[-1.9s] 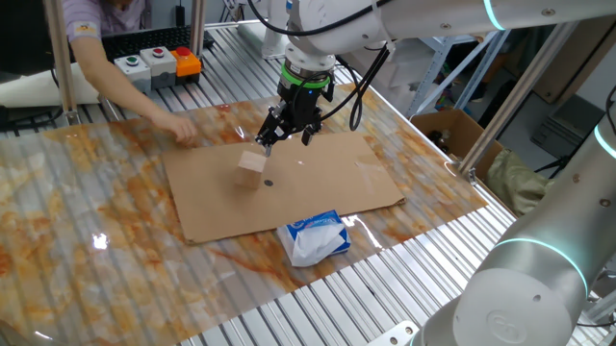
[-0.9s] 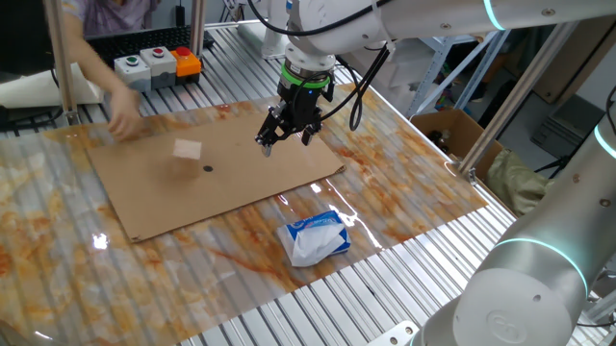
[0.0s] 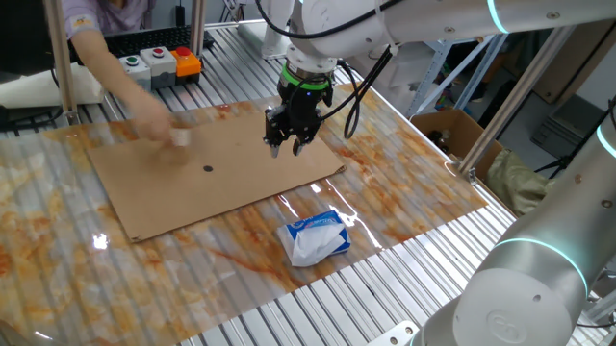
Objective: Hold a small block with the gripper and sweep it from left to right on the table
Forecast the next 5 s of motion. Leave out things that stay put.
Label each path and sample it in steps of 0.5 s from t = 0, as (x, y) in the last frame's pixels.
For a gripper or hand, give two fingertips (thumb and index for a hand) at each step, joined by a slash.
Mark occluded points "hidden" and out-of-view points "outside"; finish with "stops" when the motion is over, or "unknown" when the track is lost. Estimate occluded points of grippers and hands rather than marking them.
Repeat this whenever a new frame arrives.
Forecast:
large wooden cube: (176, 145) (252, 138) (281, 136) stops
human hand: (178, 135)/(167, 145) (214, 106)/(214, 116) (191, 74)/(189, 84) outside (85, 16)/(88, 23) stops
gripper: (273, 156)/(294, 154) (279, 155)/(287, 156) (283, 156)/(283, 156) (282, 157)/(282, 157) (280, 158)/(280, 158) (280, 160)/(280, 160) (281, 158)/(281, 158) (279, 140)/(279, 140) (277, 126)/(277, 126) (279, 117)/(279, 117) (285, 120)/(285, 120)

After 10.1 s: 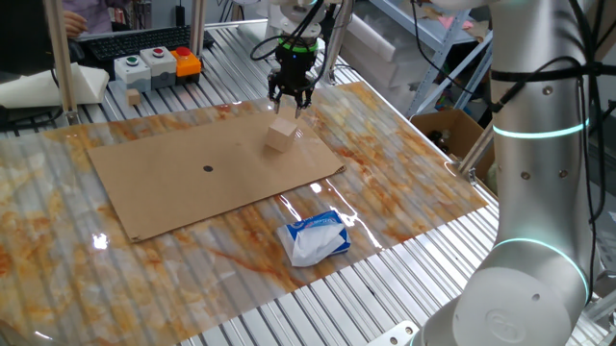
gripper: (279, 113)/(295, 117) (276, 109)/(303, 118) (275, 109)/(304, 119) (277, 111)/(304, 120) (278, 115)/(306, 124) stops

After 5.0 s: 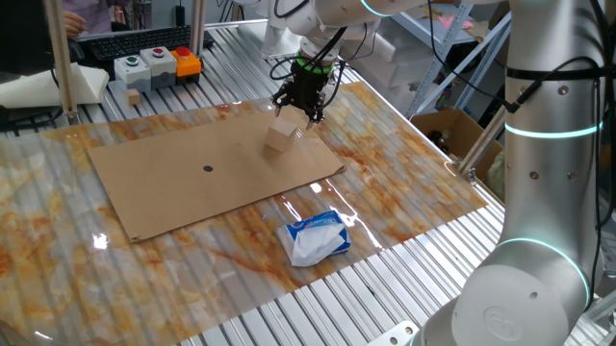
gripper: (279, 116)/(305, 128) (277, 113)/(310, 127) (277, 114)/(310, 128) (274, 116)/(307, 130) (271, 119)/(304, 133) (268, 124)/(301, 138) (266, 127)/(298, 141) (268, 131)/(293, 144) (271, 134)/(290, 143) stops

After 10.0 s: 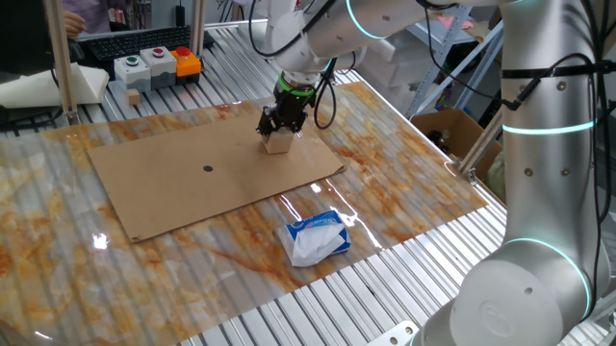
large wooden cube: (277, 138) (277, 138) (276, 138) (271, 138) (267, 139) (260, 141) (250, 143) (237, 147) (225, 150) (218, 154) (216, 155)
gripper: (265, 142)/(284, 140) (265, 142)/(284, 140) (264, 142)/(283, 140) (261, 143)/(280, 141) (255, 143)/(274, 141) (247, 144)/(267, 143) (239, 145)/(259, 144) (226, 149)/(247, 148) (214, 153)/(236, 152) (203, 155)/(226, 155) (201, 156)/(224, 156)

